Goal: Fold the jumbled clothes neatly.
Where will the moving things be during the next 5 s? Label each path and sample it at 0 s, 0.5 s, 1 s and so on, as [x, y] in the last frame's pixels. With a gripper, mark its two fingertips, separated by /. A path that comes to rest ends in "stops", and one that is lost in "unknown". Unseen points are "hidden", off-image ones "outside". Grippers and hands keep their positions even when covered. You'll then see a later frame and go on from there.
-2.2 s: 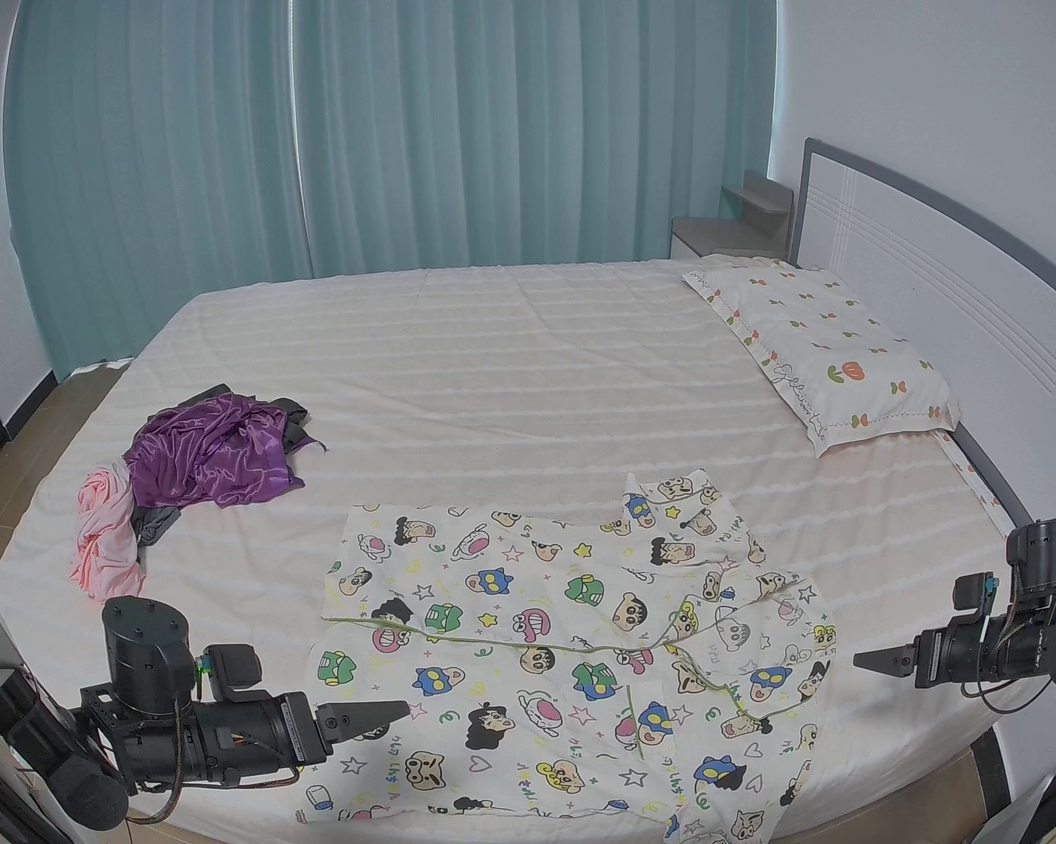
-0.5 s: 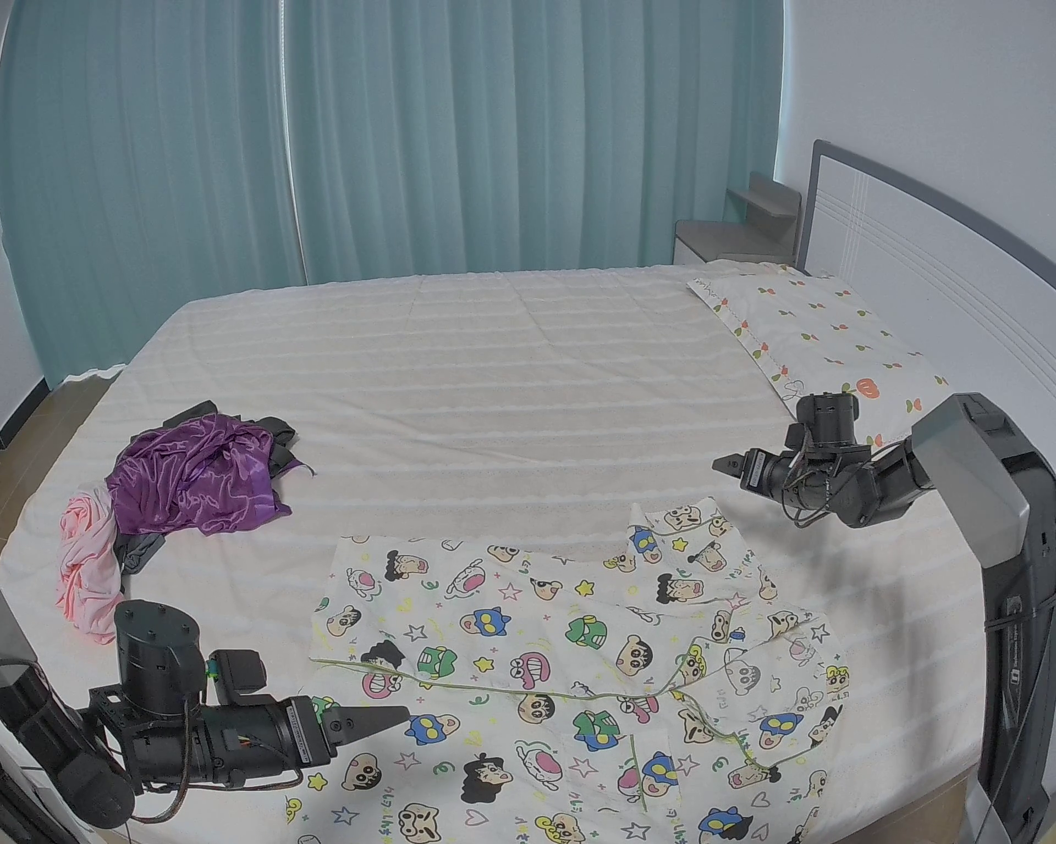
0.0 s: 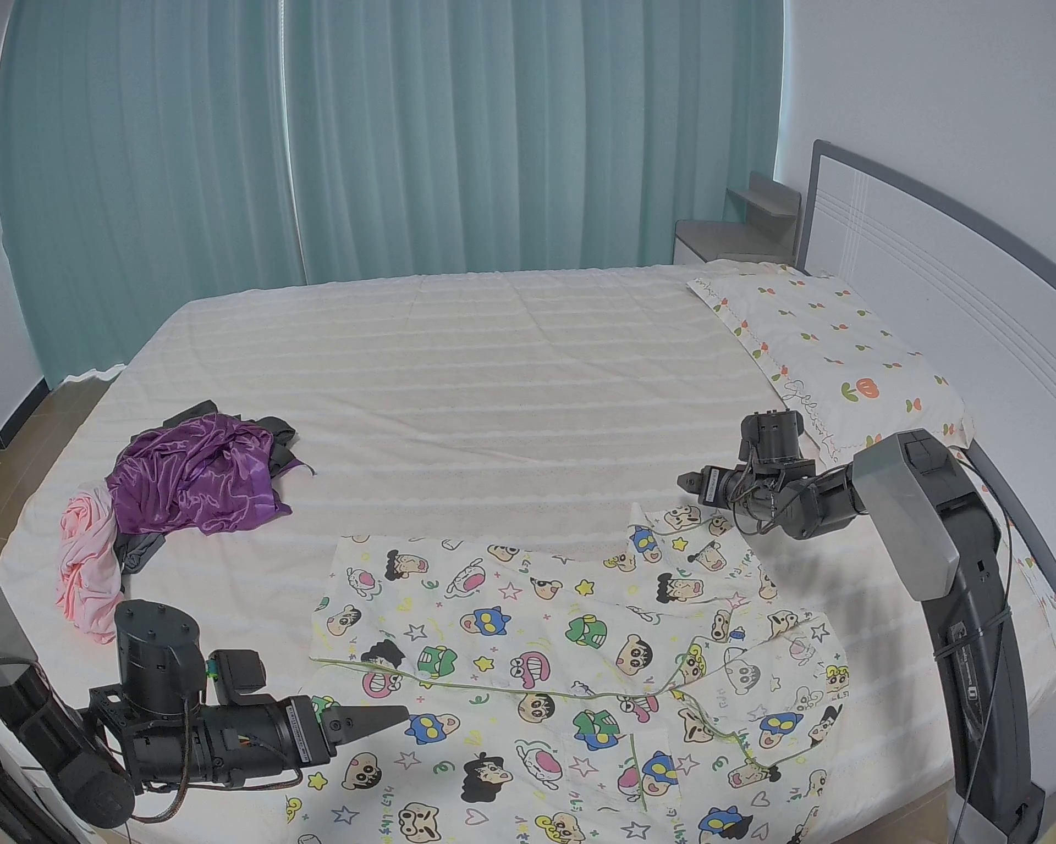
robot's left gripper: [345, 731]/[404, 714] [345, 731]/[404, 714] [345, 731]/[404, 714] [345, 731]/[403, 714] [345, 731]/[403, 714] [338, 721]/[395, 701] [324, 588]/[376, 545] [309, 541]/[361, 504] [318, 546]/[368, 517] [335, 562]/[384, 536] [361, 547]/[390, 532]
robot's right gripper: [683, 483]/[738, 494] [690, 503]/[727, 510] [712, 489]/[715, 489] [726, 450]/[728, 451] [717, 449]/[754, 465] [718, 483]/[771, 504] [760, 532]/[814, 553] [794, 576]/[845, 600] [803, 588]/[852, 614] [791, 592]/[841, 617] [786, 595]/[838, 620]

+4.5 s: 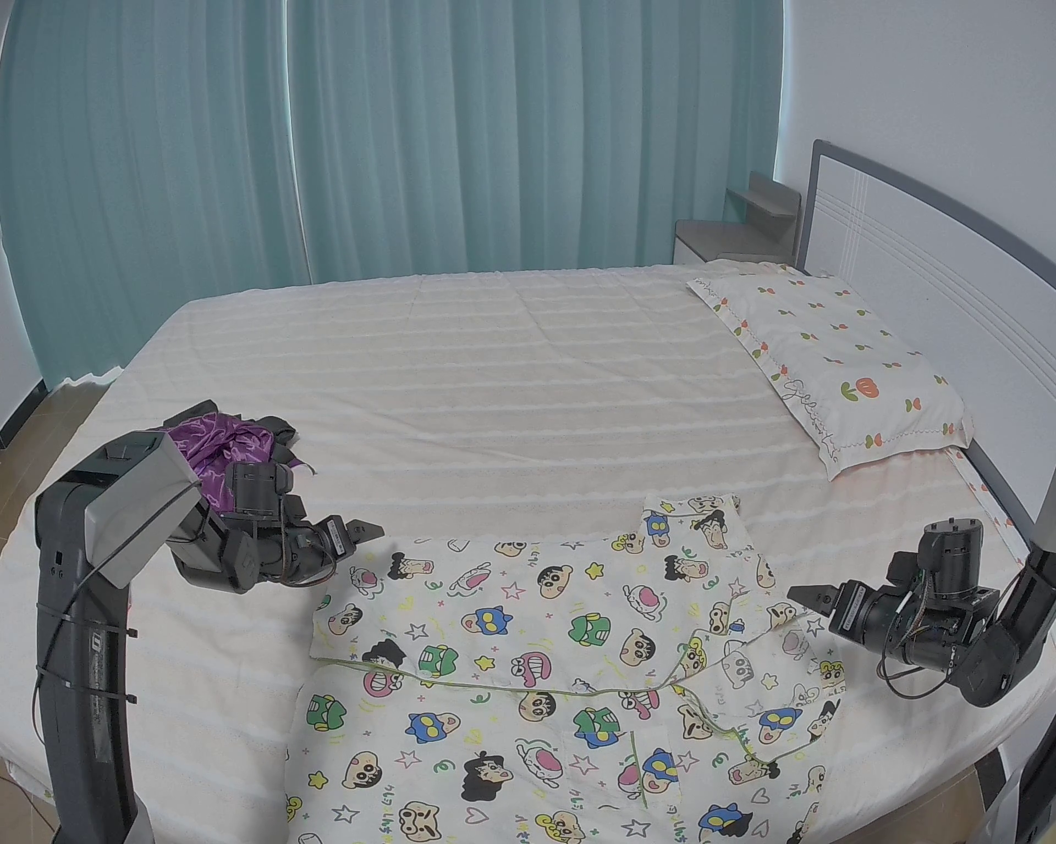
white cartoon-print pajama shirt: [579, 702] [579, 702] [575, 698] [573, 696] [573, 698] [573, 691] [573, 645] [571, 590] [571, 570] stops
robot's left gripper: [335, 562]/[384, 536] [361, 547]/[390, 532] [353, 522]/[356, 521] [346, 512]/[348, 511] [308, 526]/[352, 495] [291, 591]/[334, 555] [275, 707]/[326, 687] [268, 728]/[320, 716] [273, 695]/[332, 680] [310, 683]/[374, 669] [331, 665]/[394, 652]
robot's right gripper: [791, 592]/[841, 617] [786, 595]/[838, 620] [787, 597]/[839, 622] [790, 592]/[841, 617] [792, 600]/[844, 624] [799, 633]/[853, 652] [792, 674]/[848, 684] [770, 708]/[831, 704] [736, 728]/[800, 715] [725, 767]/[792, 745] [707, 778]/[773, 753]

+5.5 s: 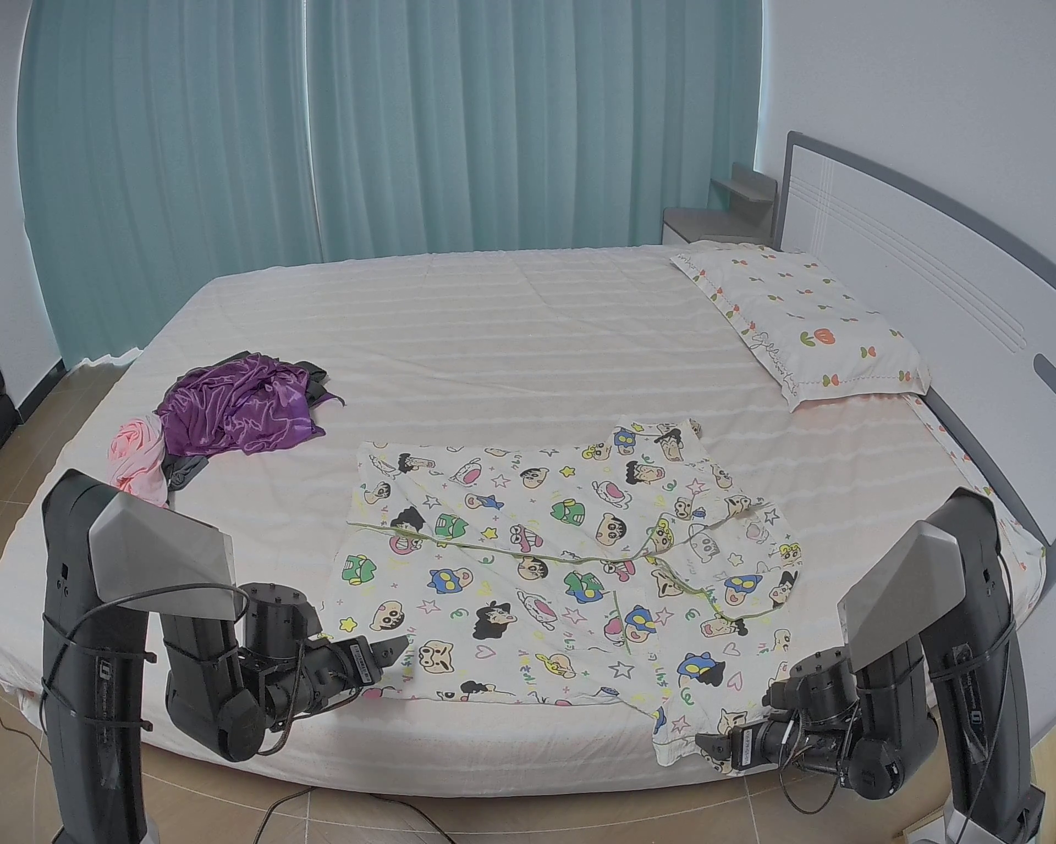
robot's left gripper: [339, 654]/[402, 640] [352, 655]/[415, 642] [341, 675]/[406, 663] [330, 692]/[395, 682] [353, 685]/[364, 684] [349, 677]/[353, 677] [338, 679]/[342, 678] [331, 702]/[334, 702] [327, 716]/[331, 716] [330, 715]/[334, 715] [332, 709]/[335, 708]
robot's right gripper: [702, 734]/[767, 719] [707, 728]/[772, 717] [703, 728]/[768, 717] [702, 729]/[767, 717] [724, 726]/[744, 723] [736, 723]/[739, 722] [745, 718]/[748, 718] [740, 717]/[743, 717] [741, 741]/[744, 741] [732, 735]/[739, 734] [709, 735]/[770, 725]

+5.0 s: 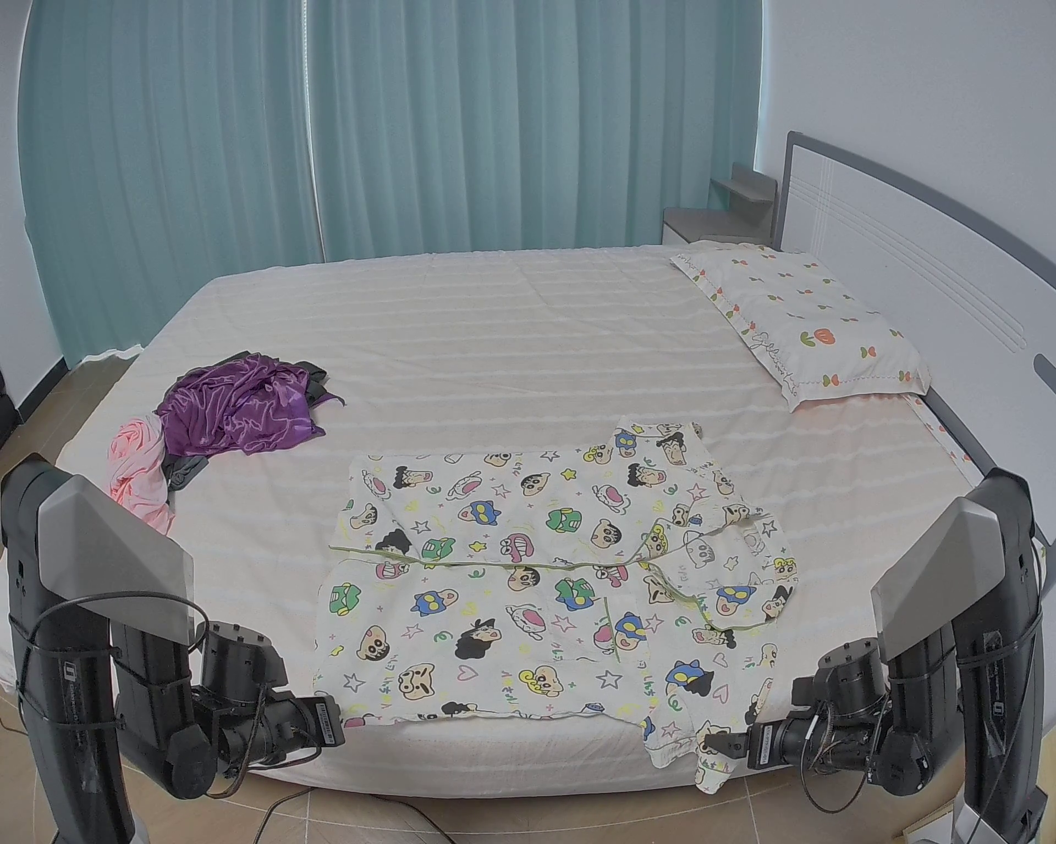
white cartoon-print pajama shirt: [559, 584] [559, 584] [561, 582] [561, 577] [561, 573] [565, 571] [567, 563] [566, 552] [566, 541] stops
robot's left gripper: [332, 709]/[335, 708] [333, 703]/[336, 703] [334, 690]/[338, 690] [328, 643]/[331, 642] [331, 698]/[335, 697] [344, 663]/[348, 662] [361, 620]/[364, 619] [364, 581]/[367, 579] [361, 552]/[364, 550] [357, 574]/[360, 572] [341, 638]/[344, 636]
robot's right gripper: [709, 735]/[770, 725] [713, 704]/[728, 702] [735, 696]/[738, 696] [745, 659]/[747, 659] [749, 632]/[751, 632] [754, 631]/[756, 631] [756, 611]/[758, 611] [756, 579]/[758, 579] [757, 537]/[759, 539] [765, 541]/[767, 542] [774, 547]/[776, 549]

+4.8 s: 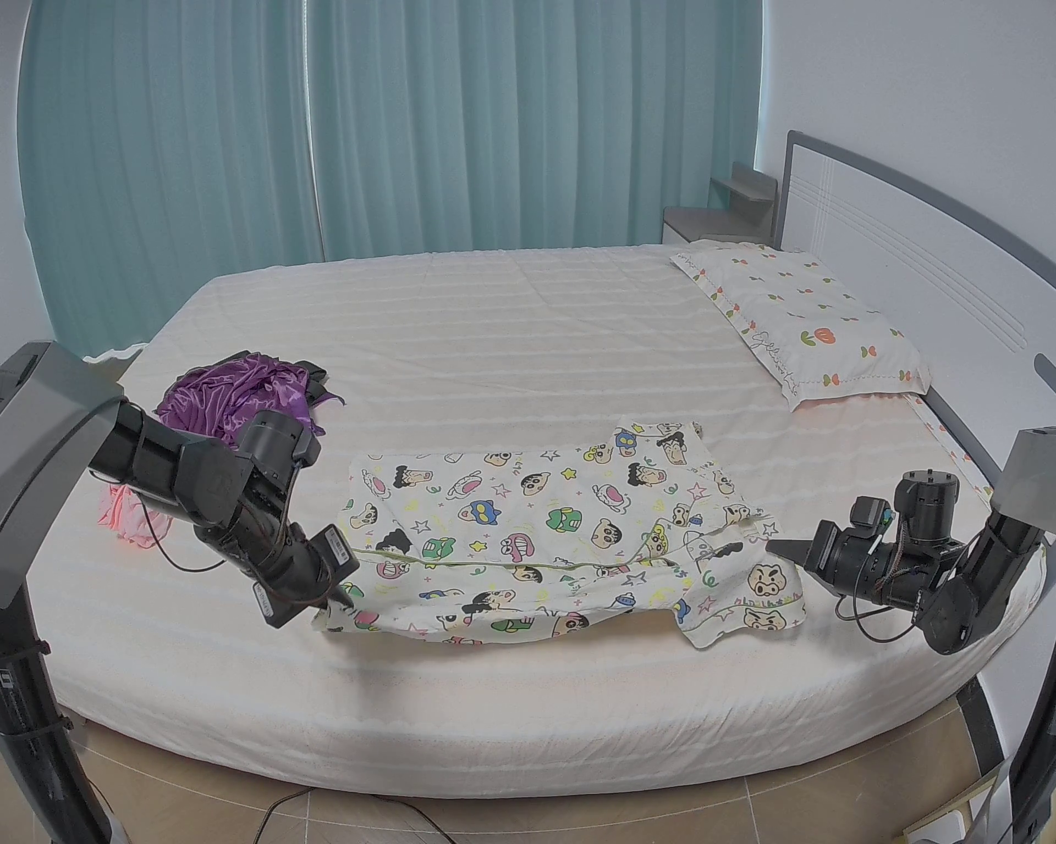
robot's left gripper: [344, 617]/[347, 615] [338, 653]/[341, 651] [351, 613]/[355, 610] [348, 577]/[351, 574] [355, 552]/[358, 549] [363, 538]/[365, 535] [344, 569]/[390, 518] [322, 557]/[365, 499] [334, 602]/[377, 540] [357, 627]/[396, 558] [350, 627]/[388, 559]
robot's right gripper: [771, 545]/[772, 546] [777, 554]/[779, 555] [770, 533]/[772, 535] [762, 512]/[763, 514] [750, 504]/[752, 506] [739, 495]/[740, 497] [728, 483]/[761, 521] [768, 474]/[797, 521] [779, 486]/[806, 536] [770, 510]/[797, 560] [768, 511]/[796, 560]

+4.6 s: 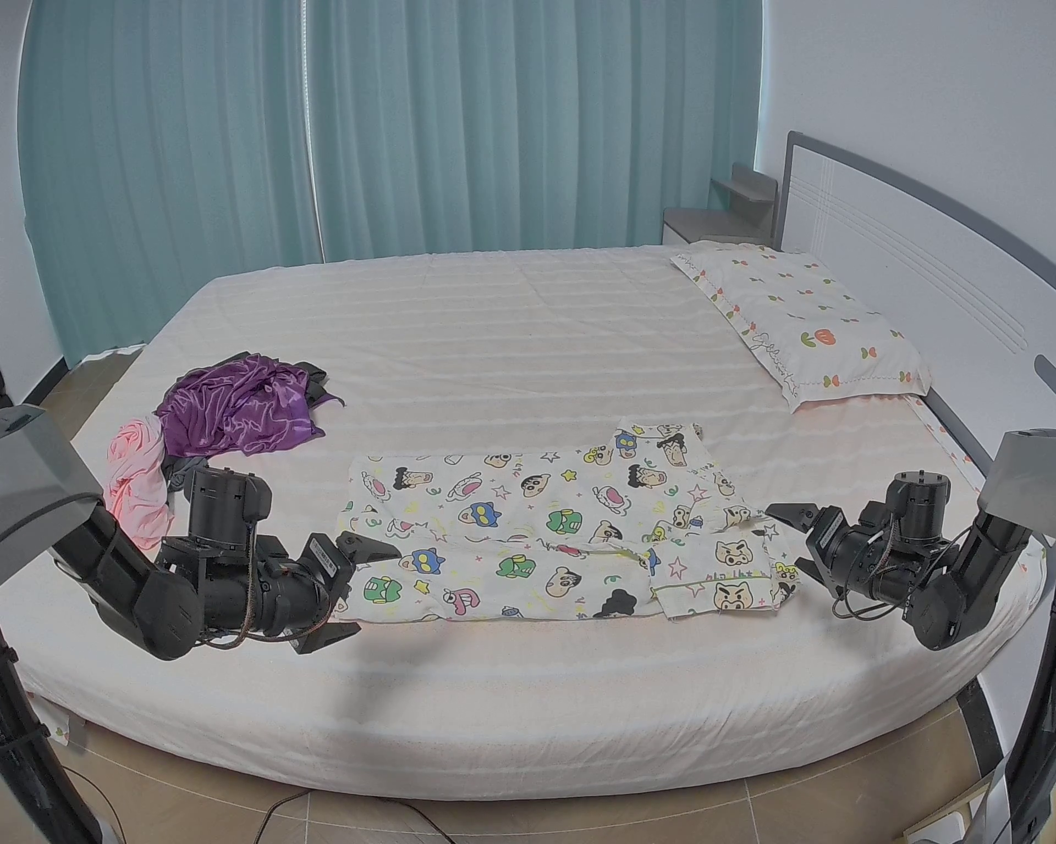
white cartoon-print pajama shirt: [559, 532] [561, 559] [562, 585] [563, 607] [563, 607] [562, 607] [560, 607] stops
robot's left gripper: [356, 624]/[394, 556] [350, 624]/[387, 557] [325, 629]/[374, 596] [321, 663]/[373, 644] [315, 679]/[369, 664] [335, 678]/[342, 676] [326, 691]/[329, 691] [318, 710]/[321, 709] [315, 726]/[318, 726] [286, 715]/[341, 706] [299, 651]/[353, 635]
robot's right gripper: [769, 511]/[797, 560] [768, 511]/[796, 561] [767, 519]/[797, 567] [765, 529]/[797, 574] [764, 531]/[796, 576] [763, 533]/[795, 578] [762, 538]/[795, 581] [762, 539]/[795, 581] stops

